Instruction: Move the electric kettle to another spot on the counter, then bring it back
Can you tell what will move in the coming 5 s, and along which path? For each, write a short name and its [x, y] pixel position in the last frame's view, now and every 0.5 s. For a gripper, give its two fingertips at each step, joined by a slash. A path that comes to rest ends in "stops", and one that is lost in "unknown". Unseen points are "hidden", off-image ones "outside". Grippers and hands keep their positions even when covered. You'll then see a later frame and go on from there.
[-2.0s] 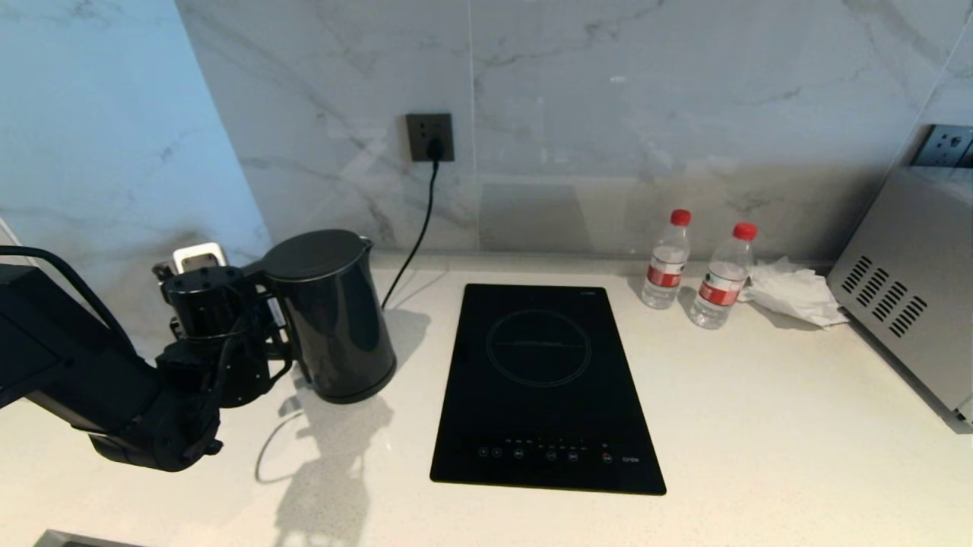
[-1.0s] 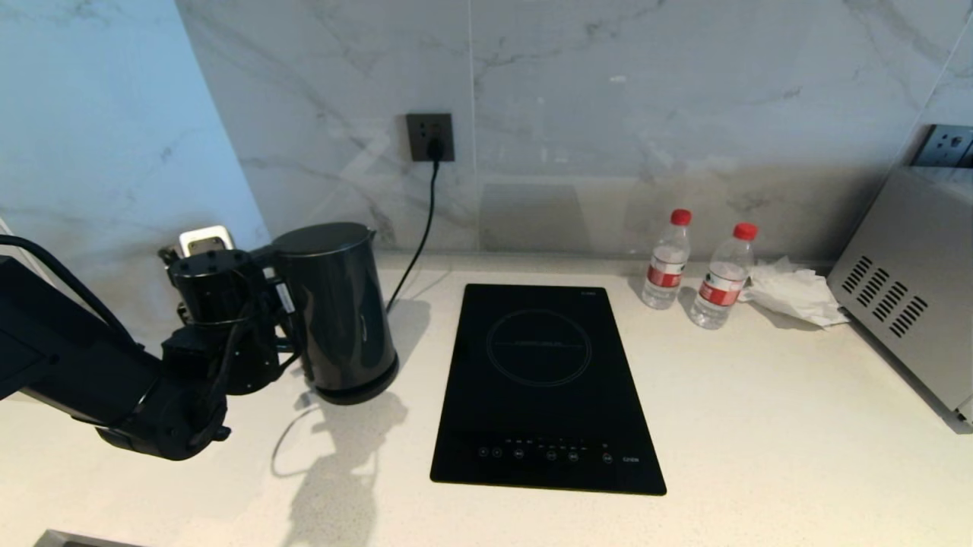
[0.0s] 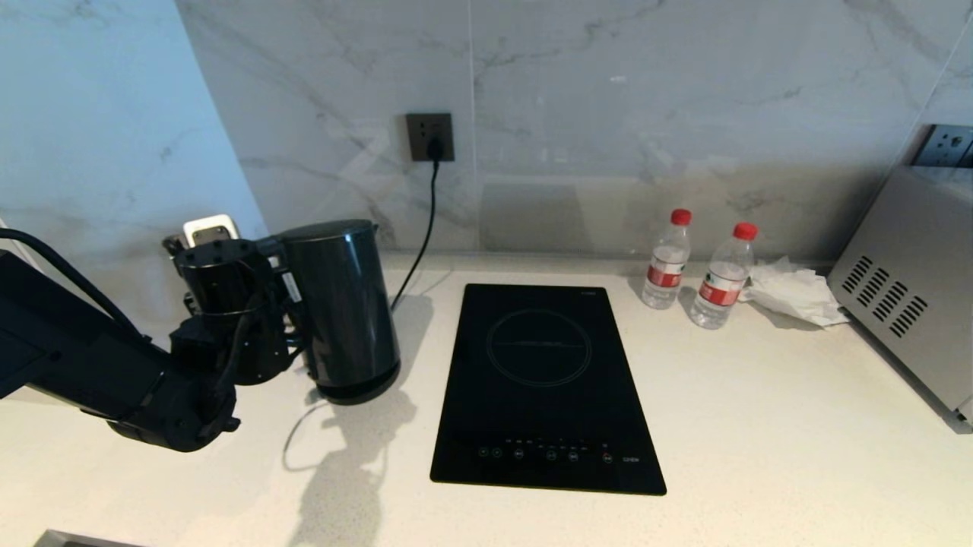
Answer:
black electric kettle: [335, 302] [336, 301] [333, 296] [323, 294] [313, 293] [298, 295] [277, 293] [263, 297] [252, 302] [244, 307] [236, 311]
robot's left gripper: [239, 270]/[257, 264] [240, 268]/[259, 262] [238, 263]/[256, 256] [225, 256]/[245, 249] [206, 258]/[226, 251] [189, 264]/[209, 256] [166, 263]/[186, 255] [152, 267]/[172, 260] [142, 275]/[162, 267] [136, 280]/[156, 273] [127, 284]/[147, 276]

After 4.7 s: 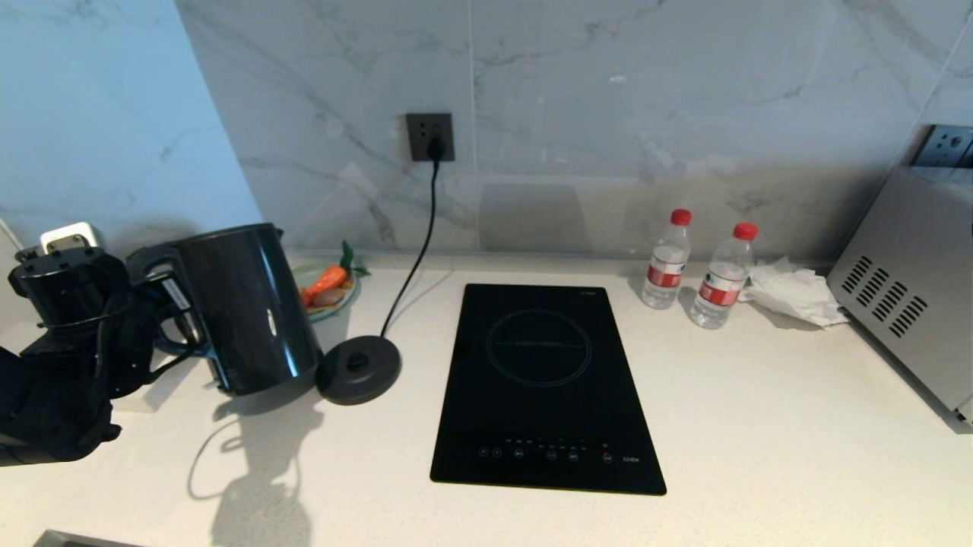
black electric kettle: [240, 308] [232, 313] [220, 316] [213, 316] [214, 321] [216, 329] [213, 335] [207, 337] [200, 339] [195, 344] [194, 346]
robot's left gripper: [131, 280]/[151, 273] [126, 285]/[146, 277] [114, 290]/[134, 282] [107, 291]/[127, 284] [113, 302]/[133, 295] [115, 314]/[135, 307] [116, 328]/[134, 323] [105, 336]/[122, 330] [92, 349]/[110, 343] stops

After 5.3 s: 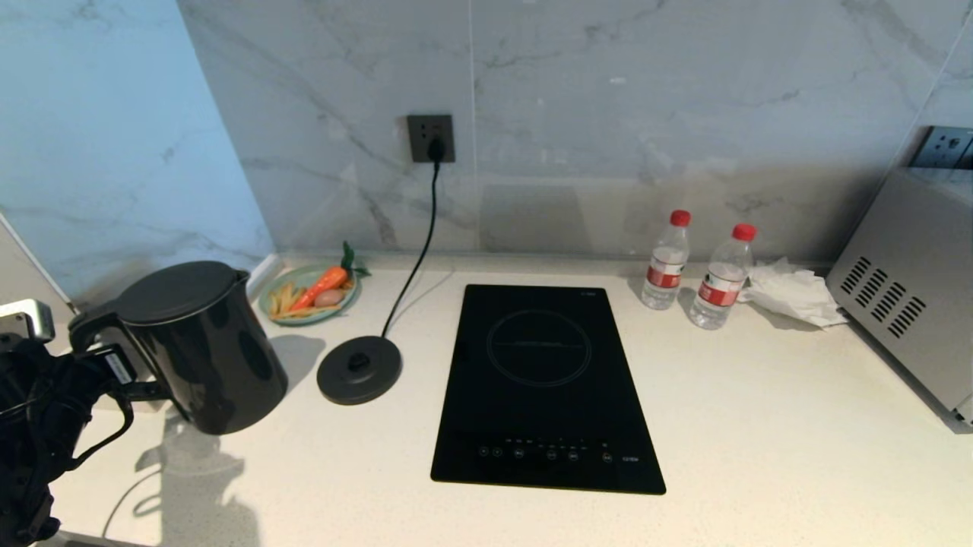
robot's left gripper: [88, 345]/[106, 339] [66, 357]/[130, 337] [50, 381]/[133, 354] [24, 397]/[115, 366] outside/[74, 369] outside/[39, 352] outside outside [81, 242]/[81, 240] [85, 374]/[82, 375] outside

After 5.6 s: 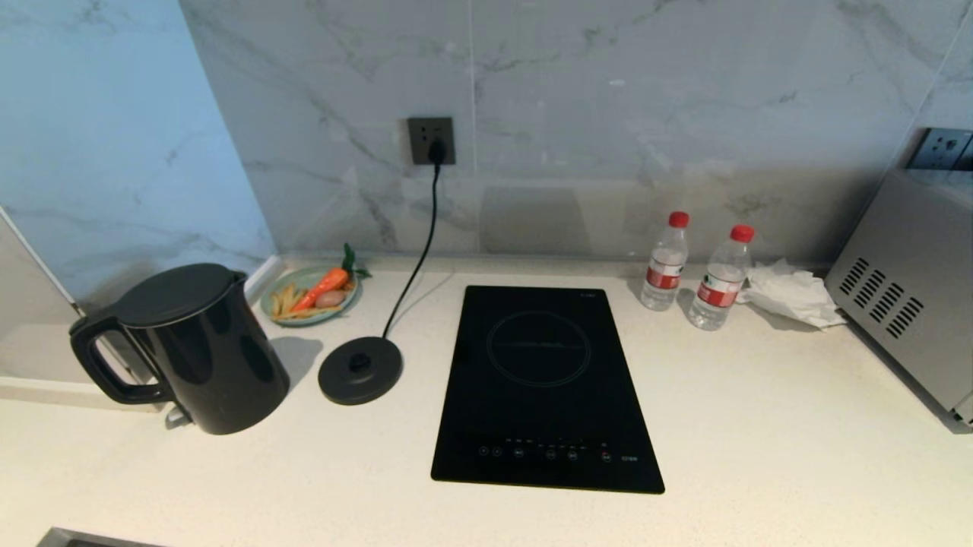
black electric kettle: [192, 346] [192, 346] [192, 346] [192, 346] [192, 346] [196, 349] [215, 359] [217, 357] [207, 340] [194, 317] [172, 278]

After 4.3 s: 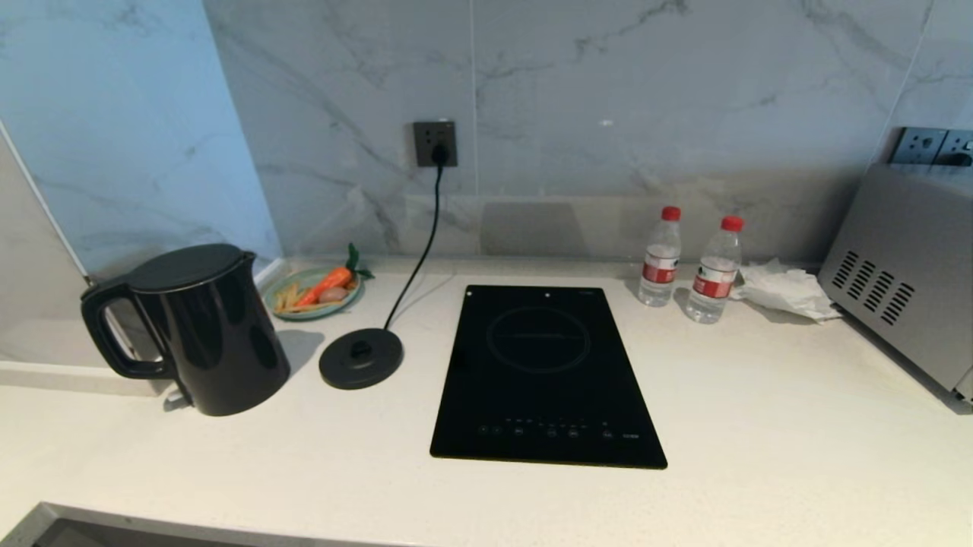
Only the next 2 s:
black electric kettle: [201, 328] [180, 293] [156, 249] [140, 213] [140, 211]

